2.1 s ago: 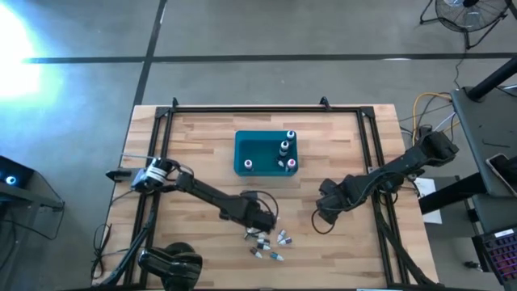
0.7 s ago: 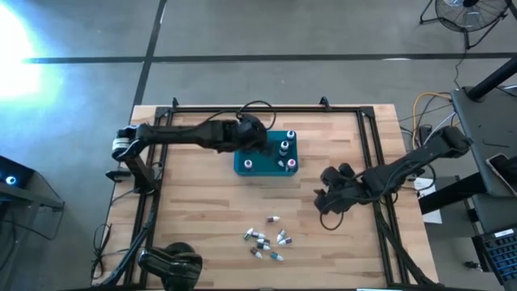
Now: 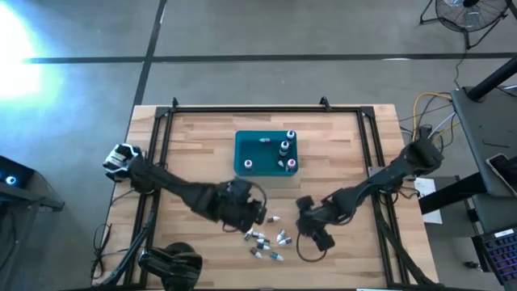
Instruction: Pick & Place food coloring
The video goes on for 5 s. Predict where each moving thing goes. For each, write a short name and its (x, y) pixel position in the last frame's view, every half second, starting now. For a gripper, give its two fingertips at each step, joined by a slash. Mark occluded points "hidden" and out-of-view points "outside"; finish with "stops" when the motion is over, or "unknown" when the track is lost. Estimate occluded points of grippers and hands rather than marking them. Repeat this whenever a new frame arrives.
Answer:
purple food coloring bottle: (285, 242) hidden hidden hidden hidden hidden (257, 141) stops
robot's left gripper: (252, 194)/(261, 200) (232, 214)/(239, 222) (228, 216)/(234, 225) (228, 221)/(235, 230) (234, 219)/(241, 228) (241, 220)/(248, 225) (248, 229)/(255, 235) (249, 231)/(256, 236) (251, 228)/(255, 231) (259, 189)/(262, 191) (249, 221)/(253, 225)
robot's right gripper: (306, 237)/(301, 226) (287, 247)/(284, 236) (285, 244)/(284, 238) (272, 192)/(273, 188) (271, 171)/(276, 160) (311, 207)/(319, 197) (311, 219)/(319, 210) (311, 221)/(319, 212) (311, 220)/(319, 211) (309, 215)/(317, 207) (312, 213)/(320, 206)

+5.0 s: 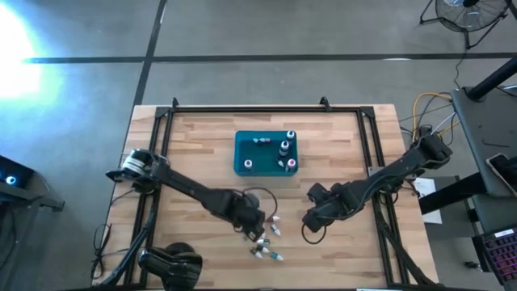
green food coloring bottle: (248, 234) hidden hidden hidden hidden hidden hidden (269, 153) stops
robot's left gripper: (249, 221)/(253, 225) (249, 230)/(255, 234) (251, 230)/(255, 234) (251, 229)/(253, 230) (270, 185)/(272, 186) (264, 148)/(271, 153) (263, 191)/(269, 201) (250, 230)/(254, 240) (243, 240)/(248, 250) stops
robot's right gripper: (312, 213)/(320, 206) (315, 214)/(322, 205) (316, 213)/(323, 205) (317, 213)/(324, 205) (318, 212)/(325, 204) (322, 205)/(330, 197) (303, 226)/(307, 216) (293, 235)/(292, 223) (278, 224)/(277, 213) (277, 227)/(276, 216) (276, 223)/(276, 217)

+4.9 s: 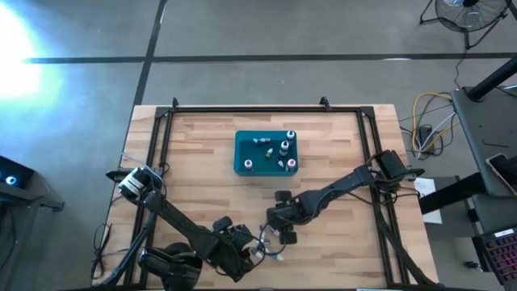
violet food coloring bottle: (263, 241) (263, 241) (263, 241) (263, 241) (264, 241) (264, 240) (265, 240) (265, 239) (266, 236) (268, 231) (269, 232)
dark green food coloring bottle: (263, 248) (263, 248) (263, 248) (263, 248) (263, 247) (263, 247) (263, 246) (263, 245) (263, 241) (263, 235) (263, 236)
robot's left gripper: (245, 238)/(251, 248) (246, 237)/(252, 247) (248, 237)/(254, 246) (254, 244)/(258, 255) (262, 255)/(257, 266) (261, 252)/(257, 263) (258, 245)/(256, 254) (258, 244)/(257, 250) (260, 240)/(259, 246) (250, 226)/(250, 230) (251, 224)/(251, 232)
robot's right gripper: (276, 224)/(276, 217) (275, 206)/(275, 204) (274, 153)/(278, 148) (284, 187)/(287, 171) (303, 209)/(304, 194) (306, 210)/(309, 197) (305, 209)/(308, 196) (305, 209)/(308, 196) (305, 209)/(308, 196) (306, 205)/(310, 192) (306, 204)/(310, 192)

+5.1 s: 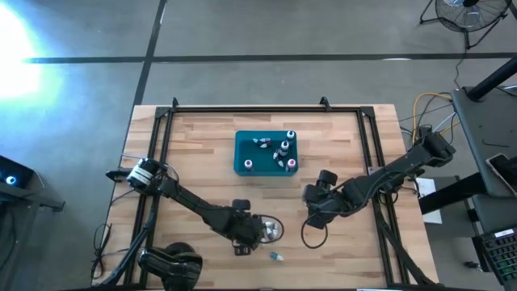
robot's left gripper: (253, 224)/(253, 233) (257, 229)/(256, 238) (255, 227)/(253, 234) (257, 216)/(260, 222) (254, 225)/(251, 232) (253, 230)/(249, 236) (252, 226)/(248, 232) (250, 225)/(246, 230) (251, 219)/(257, 222) (242, 228)/(249, 229) (245, 226)/(252, 226)

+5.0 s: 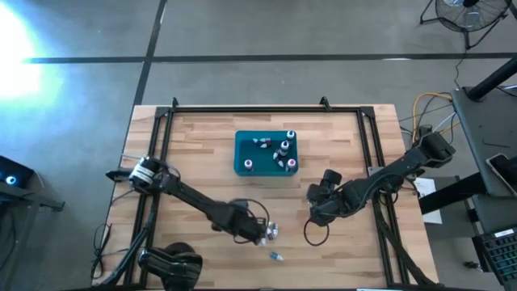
robot's left gripper: (245, 226)/(252, 226) (244, 226)/(250, 227) (244, 224)/(247, 225) (257, 210)/(259, 210) (273, 157)/(275, 158) (257, 143)/(264, 146) (257, 192)/(264, 198) (255, 237)/(262, 244) (251, 240)/(259, 241) (257, 237)/(265, 238) (262, 241)/(270, 242)
robot's right gripper: (311, 201)/(316, 189) (312, 201)/(316, 189) (312, 201)/(316, 189) (313, 191)/(318, 180) (335, 184)/(340, 174) (335, 183)/(342, 174) (335, 183)/(342, 174) (326, 197)/(331, 187) (319, 209)/(325, 199) stops

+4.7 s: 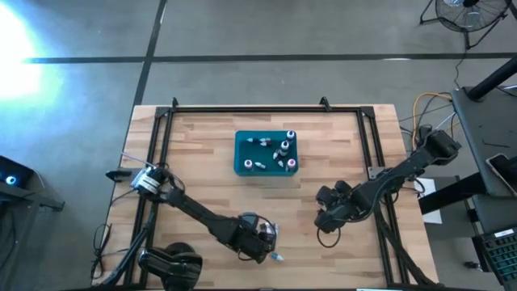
robot's left gripper: (258, 239)/(266, 240) (256, 236)/(264, 238) (250, 229)/(258, 232) (248, 227)/(254, 229) (252, 227)/(253, 227) (257, 219)/(257, 219) (264, 184)/(264, 184) (259, 157)/(259, 157) (256, 164)/(262, 168) (266, 225)/(270, 232) (252, 241)/(257, 246)
robot's right gripper: (318, 212)/(324, 202) (317, 212)/(323, 203) (317, 212)/(323, 203) (317, 212)/(323, 203) (317, 212)/(323, 203) (318, 212)/(324, 202) (318, 212)/(324, 202) (320, 215)/(326, 206) (319, 217)/(325, 207) (306, 228)/(308, 217) (298, 244)/(293, 232)

